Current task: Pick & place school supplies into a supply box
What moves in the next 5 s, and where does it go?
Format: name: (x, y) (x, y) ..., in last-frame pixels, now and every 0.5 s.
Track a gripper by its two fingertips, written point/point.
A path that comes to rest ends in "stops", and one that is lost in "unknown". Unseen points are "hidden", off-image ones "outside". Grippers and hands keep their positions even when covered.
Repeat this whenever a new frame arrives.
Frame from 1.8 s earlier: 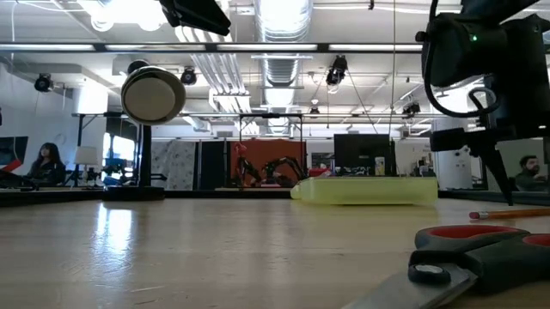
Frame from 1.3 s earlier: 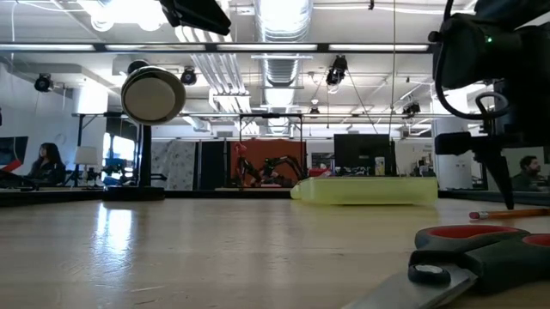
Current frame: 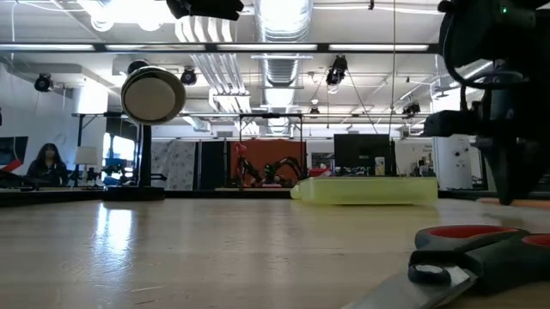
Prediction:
orange pencil: (524, 203) (451, 135) (391, 92) (363, 95) (362, 124) (364, 156) (366, 176) (371, 184) (373, 185) (375, 198) (375, 198)
robot's left gripper: (236, 16)/(240, 9) (237, 14)/(241, 6) (237, 13)/(241, 5) (237, 13)/(241, 6) (236, 7)/outside (237, 2)/outside stops
robot's right gripper: (512, 207)/(514, 207) (420, 140)/(421, 141) (363, 80)/(363, 81) (345, 79)/(345, 80) (353, 121)/(353, 122) (346, 155)/(345, 155) (358, 176)/(358, 176) (364, 184)/(364, 184) (365, 184)/(364, 185) (366, 184)/(363, 185) (364, 154)/(362, 156)

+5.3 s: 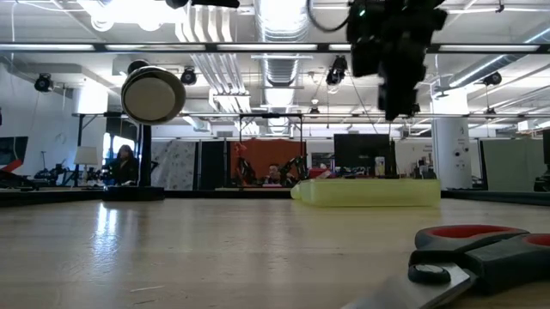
black pen: hidden hidden hidden hidden hidden hidden hidden hidden (547, 218) (457, 88) (382, 56)
robot's left gripper: (237, 4)/outside (237, 4)/outside (217, 36)/(218, 28) (212, 49)/(213, 42) (213, 49)/(212, 42) (213, 49)/(212, 43) (213, 49)/(212, 43) (214, 48)/(213, 42) (221, 41)/(222, 34) (229, 30)/(232, 22) (233, 15)/(237, 4)
robot's right gripper: (387, 117)/(387, 120) (458, 100)/(463, 105) outside outside outside outside outside outside outside (449, 97)/(449, 98) (380, 57)/(379, 58)

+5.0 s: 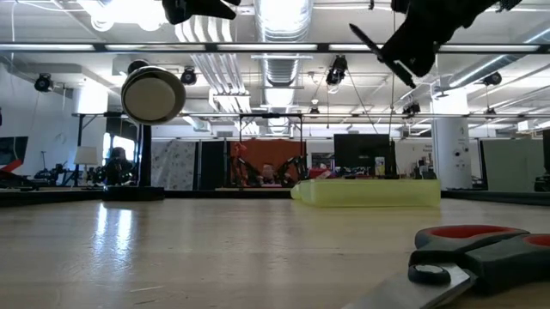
black pen: (382, 56) (371, 123) (367, 138) (371, 164) (376, 186) (380, 193) (386, 194) (389, 197) stops
robot's left gripper: (233, 15)/(237, 4) (235, 9)/outside (235, 9)/outside (235, 11)/(240, 0) (234, 13)/(239, 2) (233, 14)/(239, 3) (233, 14)/(239, 3) (233, 14)/(239, 3) (233, 14)/(239, 3) (233, 19)/(238, 9) (238, 35)/(240, 25)
robot's right gripper: (380, 57)/(379, 58) (369, 122)/(369, 122) (367, 141)/(367, 141) (378, 177)/(378, 177) (382, 187)/(382, 188) (378, 196)/(378, 196) (386, 196)/(386, 196) (403, 193)/(399, 194) (396, 156)/(394, 158) (416, 97)/(417, 102) (490, 75)/(492, 82)

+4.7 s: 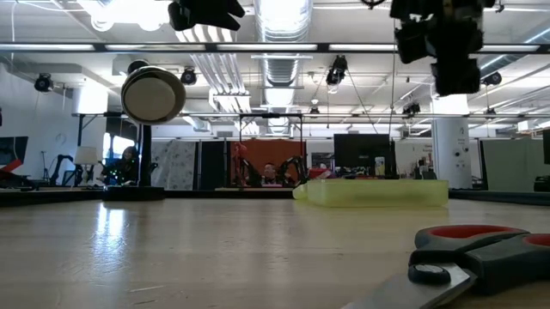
robot's left gripper: (236, 25)/(240, 15) (234, 36)/(234, 25) (225, 38)/(225, 35) (226, 22)/(226, 22) (223, 22)/(223, 22) (221, 18)/(221, 18) (222, 20)/(222, 20) (223, 22)/(223, 22) stops
robot's right gripper: (441, 87)/(442, 93) (504, 61)/(505, 69) outside outside outside outside outside outside outside outside outside

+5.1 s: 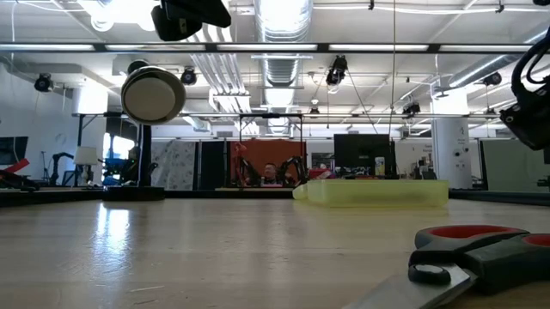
black marker: hidden hidden (477, 111) (415, 91) (372, 84) (373, 106) (376, 137) (375, 160) (382, 178) (389, 187) (392, 191)
robot's left gripper: (227, 22)/(227, 22) (227, 22)/(227, 22) (226, 21)/(226, 21) (229, 22)/(229, 22) (234, 35)/(234, 35) (233, 31)/(233, 31) (232, 32)/(232, 32) (228, 37)/(228, 37) (224, 40)/(224, 40) stops
robot's right gripper: outside outside outside (386, 91)/(386, 92) (353, 75)/(353, 76) (368, 102)/(367, 103) (370, 135)/(369, 135) (372, 163)/(372, 163) (374, 172)/(374, 172) (387, 183)/(387, 183) (390, 191)/(389, 192)

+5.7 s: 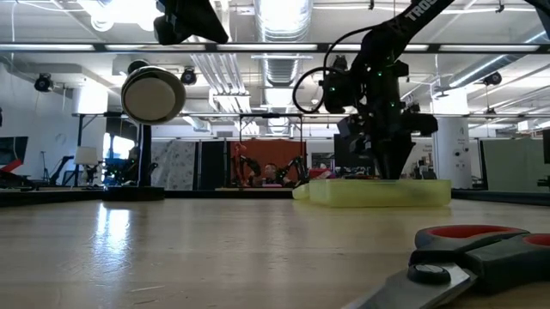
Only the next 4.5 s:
robot's left gripper: (224, 39)/(224, 39) (223, 39)/(223, 39) (221, 41)/(221, 41) (220, 43)/(220, 43) (222, 37)/(222, 37) (238, 19)/(238, 19) (195, 6)/(195, 6) (97, 1)/(97, 1) outside outside
robot's right gripper: (391, 186)/(389, 187) (390, 182)/(384, 183) (397, 177)/(393, 178) (378, 101)/(376, 104) (391, 48)/(388, 53) (402, 46)/(396, 53) outside/(432, 2) (524, 19)/(468, 58) (468, 171)/(420, 176) (507, 219)/(453, 215)

